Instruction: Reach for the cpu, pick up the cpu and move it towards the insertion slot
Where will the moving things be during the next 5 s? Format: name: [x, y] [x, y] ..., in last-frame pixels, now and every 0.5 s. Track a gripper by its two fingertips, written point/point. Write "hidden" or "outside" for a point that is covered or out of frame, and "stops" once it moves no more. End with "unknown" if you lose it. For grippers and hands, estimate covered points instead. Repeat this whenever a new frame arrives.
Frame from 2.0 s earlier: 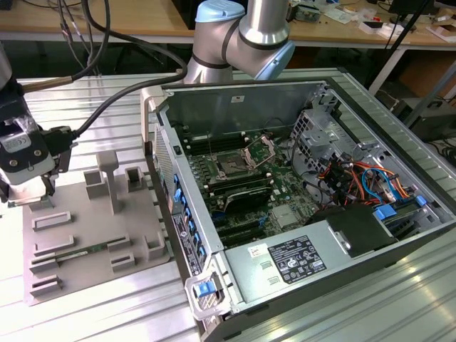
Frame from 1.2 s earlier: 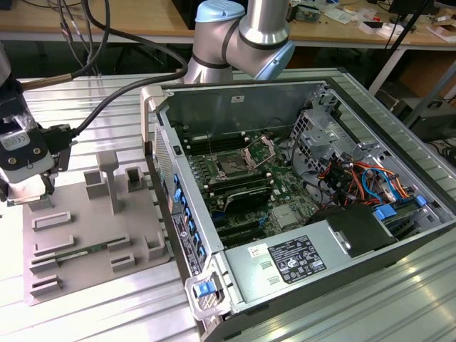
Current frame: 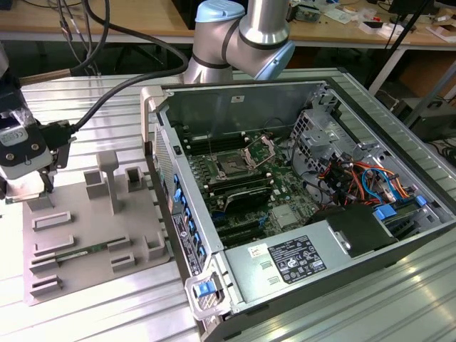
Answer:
silver square CPU: [25, 186] [24, 185] [23, 183] [22, 182] [22, 181] [21, 180] [21, 179] stops
gripper: [48, 185]/[9, 191] [47, 183]/[8, 190] [47, 183]/[8, 189] [46, 181]/[7, 188] [46, 180]/[6, 187] [45, 179]/[6, 186] [45, 179]/[5, 185] stops

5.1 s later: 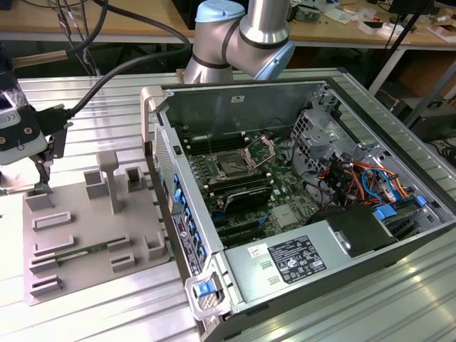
silver square CPU: [19, 177] [18, 176] [18, 176] [17, 175] [17, 175] [16, 174] [16, 173] [15, 172] [14, 168] stops
gripper: [44, 176]/[3, 183] [44, 176]/[3, 182] [43, 175]/[3, 182] [43, 175]/[3, 181] [43, 174]/[2, 181] [43, 174]/[2, 180] [42, 173]/[1, 179] [42, 172]/[1, 178] [42, 171]/[0, 177] [39, 166]/outside [39, 165]/outside

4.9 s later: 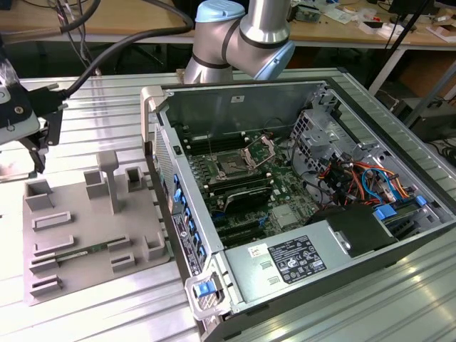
silver square CPU: [12, 165] [12, 164] [11, 163] [10, 162] [9, 161] [9, 159] [8, 158] [7, 156] [7, 154] stops
gripper: [39, 165]/outside [39, 164]/outside [38, 163]/outside [37, 162]/outside [37, 161]/outside [36, 159]/outside [36, 158]/outside [35, 157]/outside [34, 155]/outside stops

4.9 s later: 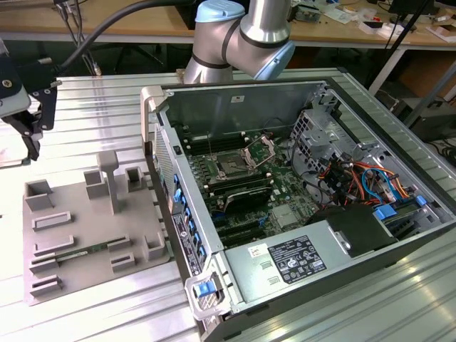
silver square CPU: [5, 152] [4, 150] [3, 148] [3, 146] [2, 145] [2, 144] [1, 143] [1, 142] [1, 142] stops
gripper: [33, 152]/outside [33, 151]/outside [32, 149]/outside [31, 147]/outside [30, 146]/outside [29, 144]/outside [29, 143]/outside [29, 143]/outside [29, 142]/outside [30, 142]/outside [33, 142]/outside

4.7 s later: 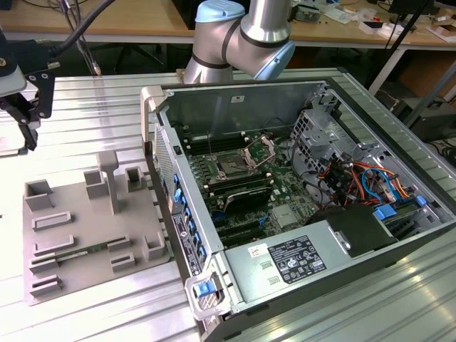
silver square CPU: [2, 142] [6, 141] [10, 141] [15, 141] [19, 140] [24, 140] [28, 139] [32, 138] [36, 138] [39, 137] [43, 137]
gripper: [31, 142]/outside [35, 142]/outside [39, 141]/outside [43, 141]/outside [47, 140]/[2, 146] [51, 140]/[6, 145] [54, 140]/[10, 145] [58, 139]/[14, 145] [61, 139]/[17, 144] [65, 138]/[21, 144] [68, 138]/[25, 143]

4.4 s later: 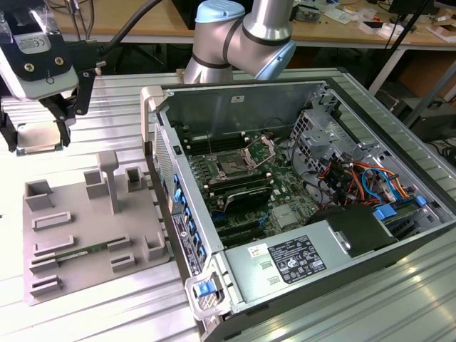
silver square CPU: [38, 138] [42, 137] [45, 137] [49, 136] [52, 136] [57, 136] [61, 135] [65, 135] [69, 134] [73, 134] [77, 133]
gripper: [64, 138]/[20, 144] [68, 138]/[24, 143] [71, 138]/[27, 143] [73, 137]/[30, 143] [76, 137]/[33, 142] [80, 137]/[38, 142] [85, 136]/[43, 141] [88, 136]/[47, 141] [91, 135]/[50, 140] [95, 135]/[54, 140] [98, 135]/[58, 140]

